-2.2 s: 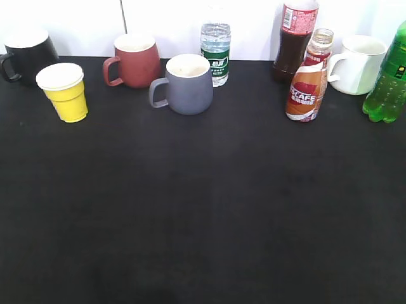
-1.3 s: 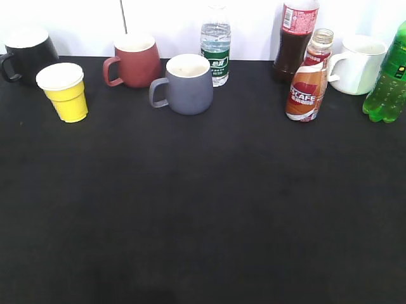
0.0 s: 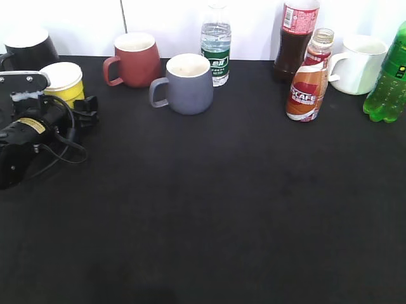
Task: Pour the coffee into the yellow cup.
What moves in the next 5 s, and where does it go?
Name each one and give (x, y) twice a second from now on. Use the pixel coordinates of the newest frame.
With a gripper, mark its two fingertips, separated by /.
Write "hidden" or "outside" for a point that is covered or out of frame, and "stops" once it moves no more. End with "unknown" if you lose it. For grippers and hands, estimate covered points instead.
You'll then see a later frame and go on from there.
yellow paper cup: (65, 92) (135, 109) (205, 127) (204, 122) (204, 121) (204, 121) (204, 124) (235, 122) (256, 124) (267, 129) (274, 133)
Nescafe coffee bottle: (309, 77) (309, 77) (309, 77) (309, 77) (309, 77) (309, 77) (309, 77) (319, 44) (325, 37) (326, 45) (325, 47)
robot's left gripper: (64, 102)/(94, 102) (116, 92)/(136, 102) (215, 143)/(228, 162) (216, 139)/(229, 157) (216, 138)/(229, 156) (216, 138)/(229, 156) (216, 138)/(229, 155) (231, 132)/(243, 153) (265, 143)/(278, 167) (270, 141)/(284, 166) (277, 147)/(290, 173)
robot's right gripper: outside outside outside outside (340, 97)/(378, 91) (297, 106)/(329, 99) (286, 90)/(311, 84) (286, 67)/(311, 44) (305, 59)/(322, 17) (309, 60)/(318, 16) (311, 60)/(316, 17)

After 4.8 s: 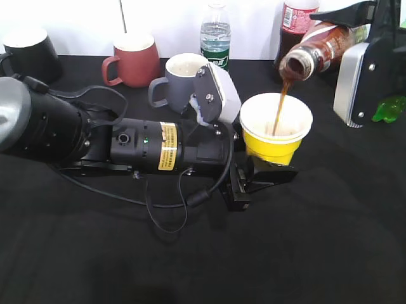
yellow paper cup: (274, 132) (274, 133) (274, 134) (273, 133) (199, 91) (136, 69) (119, 82) (102, 96) (99, 98) stops
Nescafe coffee bottle: (325, 46) (325, 49) (325, 52) (321, 51) (323, 47) (327, 49) (328, 56) (330, 62) (318, 79) (311, 86) (311, 86)
robot's left gripper: (277, 147)/(290, 173) (276, 148)/(290, 174) (276, 148)/(289, 175) (275, 149)/(288, 175) (216, 106)/(231, 122) (102, 86)/(120, 95) (107, 106)/(124, 114) (90, 117)/(115, 127) (70, 97)/(98, 111) (62, 137)/(93, 147) outside
robot's right gripper: (311, 60)/(317, 17) (312, 59)/(315, 17) (314, 58)/(315, 17) (308, 71)/(316, 28) (294, 72)/(319, 45) (299, 50)/(328, 29) (305, 40)/(335, 23) (303, 68)/(331, 60) (290, 99)/(316, 90) (328, 131)/(363, 123) outside

